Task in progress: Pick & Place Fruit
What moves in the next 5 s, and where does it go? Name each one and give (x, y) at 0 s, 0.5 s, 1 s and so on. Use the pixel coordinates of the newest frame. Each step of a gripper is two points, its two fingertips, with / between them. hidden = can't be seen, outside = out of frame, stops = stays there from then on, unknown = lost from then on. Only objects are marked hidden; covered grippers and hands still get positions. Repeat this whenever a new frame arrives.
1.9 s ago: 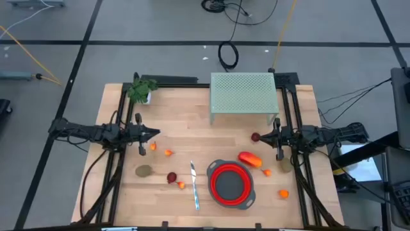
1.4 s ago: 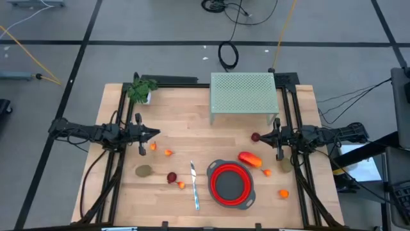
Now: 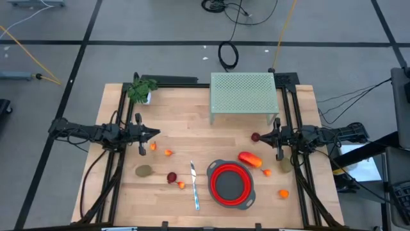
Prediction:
robot's right gripper: (258, 137)/(258, 137) (258, 137)/(258, 136) (259, 135)/(259, 135) (258, 137)/(258, 137) (254, 141)/(254, 141) (254, 153)/(254, 153) (255, 156)/(255, 156) (255, 159)/(254, 154) (253, 159)/(252, 147) (255, 164)/(254, 152) (256, 166)/(254, 154)

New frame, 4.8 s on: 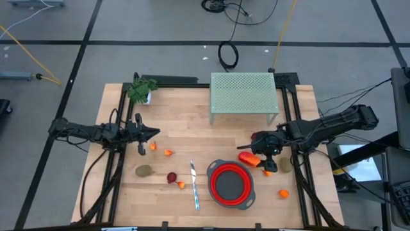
red-orange mango: (250, 159) (250, 159) (250, 159) (250, 159) (250, 159) (250, 159) (250, 158) (247, 149) (243, 139) (239, 128) (236, 135)
robot's right gripper: (256, 167)/(254, 155) (256, 166)/(253, 152) (253, 162)/(254, 146) (253, 163)/(254, 148) (249, 166)/(250, 151) (249, 166)/(251, 152) (251, 163)/(252, 154) (248, 151)/(251, 144) (235, 141)/(238, 135) (234, 134)/(233, 129) (235, 134)/(233, 128)

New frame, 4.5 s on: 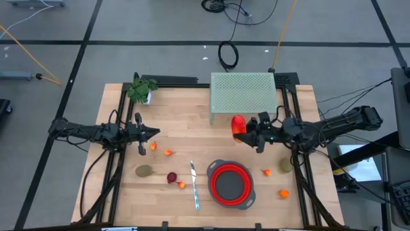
red-orange mango: (239, 128) (236, 135) (234, 142) (234, 146) (227, 162) (228, 173) (226, 173) (226, 175) (226, 175) (227, 159) (228, 143)
robot's right gripper: (234, 134)/(233, 129) (235, 134)/(233, 128) (229, 149)/(228, 137) (230, 154)/(228, 143) (225, 172)/(224, 161) (231, 183)/(230, 173) (229, 185)/(231, 176) (229, 186)/(232, 178) (227, 186)/(230, 178) (224, 167)/(228, 158) (227, 148)/(232, 140)

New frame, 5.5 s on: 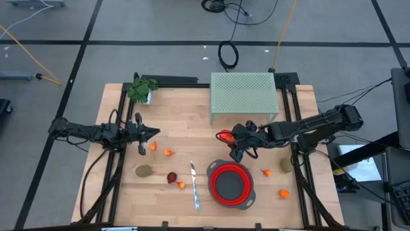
red-orange mango: (229, 137) (229, 137) (231, 138) (236, 142) (239, 143) (239, 145) (237, 146) stops
robot's right gripper: (228, 145)/(233, 137) (226, 145)/(231, 137) (230, 146)/(235, 139) (234, 149)/(239, 142) (238, 150)/(242, 143) (238, 151)/(242, 144) (236, 152)/(241, 144) (235, 151)/(240, 142) (235, 151)/(239, 143) (245, 169)/(247, 162) (246, 170)/(250, 163)

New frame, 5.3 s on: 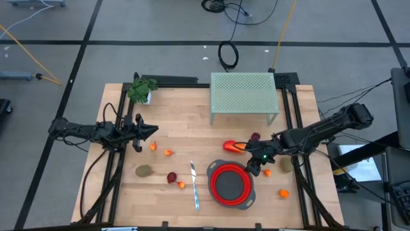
red and gray colander: (231, 184) (232, 184) (230, 185) (232, 188) (226, 180) (221, 155) (222, 121) (230, 90) (235, 76) (232, 79) (232, 83)
robot's right gripper: (244, 171)/(248, 164) (243, 175)/(248, 168) (242, 176)/(244, 172) (240, 175)/(240, 174) (231, 171)/(231, 171) (229, 141)/(229, 141) (235, 107)/(235, 107) (248, 81)/(248, 81) (250, 75)/(250, 75) (247, 80)/(248, 80) (249, 85)/(249, 85)

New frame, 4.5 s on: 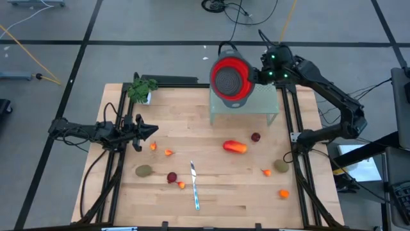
red and gray colander: (232, 79) (232, 83) (231, 87) stops
robot's right gripper: (247, 80)/(248, 80) (249, 85)/(249, 85) (247, 88)/(248, 88) (246, 90)/(246, 90) (246, 89)/(246, 90) (246, 89)/(246, 89) (242, 85)/(245, 86) (243, 86)/(247, 87) (246, 86)/(250, 87) (252, 82)/(255, 82) (255, 91)/(256, 90)

